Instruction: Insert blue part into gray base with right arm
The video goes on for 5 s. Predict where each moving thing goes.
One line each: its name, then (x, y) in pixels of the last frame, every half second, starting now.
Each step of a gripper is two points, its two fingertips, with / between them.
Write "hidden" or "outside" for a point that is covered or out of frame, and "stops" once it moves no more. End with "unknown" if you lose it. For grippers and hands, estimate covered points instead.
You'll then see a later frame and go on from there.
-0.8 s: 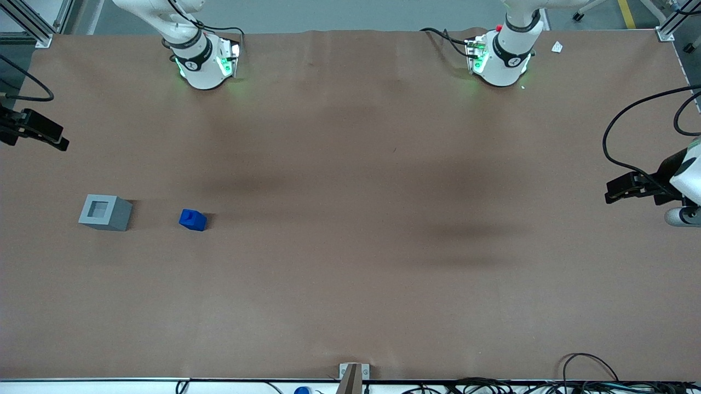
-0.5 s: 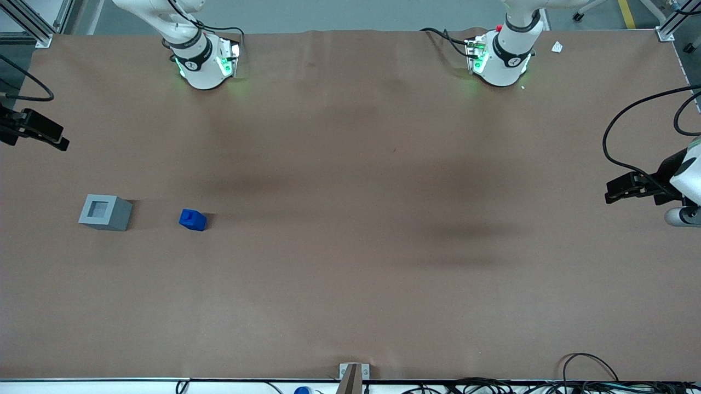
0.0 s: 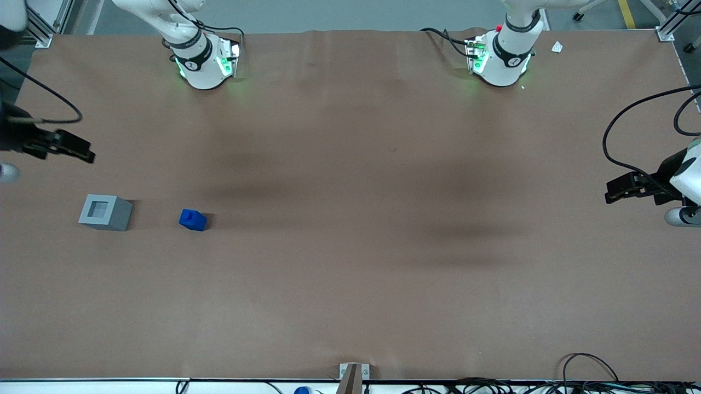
blue part: (193, 220) (193, 220) (193, 220) (193, 220) (193, 220) (193, 220) (193, 220) (187, 219) (165, 214) (135, 209) (104, 204)
gripper: (48, 155)/(90, 158) (111, 192)/(145, 195) (162, 209)/(191, 214) (180, 212)/(206, 219) (175, 215)/(201, 222) (176, 215)/(203, 220) (178, 216)/(202, 219) (185, 217)/(199, 219) (148, 204)/(164, 205) (89, 191)/(105, 192) (80, 193)/(96, 194)

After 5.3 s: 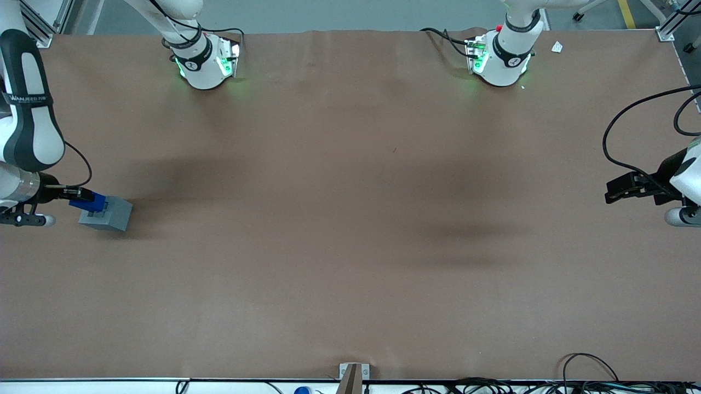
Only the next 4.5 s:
gripper: (80, 198)/(95, 199) (79, 202)/(95, 203) (81, 201)/(96, 202) (82, 201)/(98, 202) (85, 205)/(100, 206) (82, 205)/(104, 207) (58, 205)/(89, 208) (30, 175)/(66, 176) (44, 140)/(85, 142) (48, 129)/(90, 132)

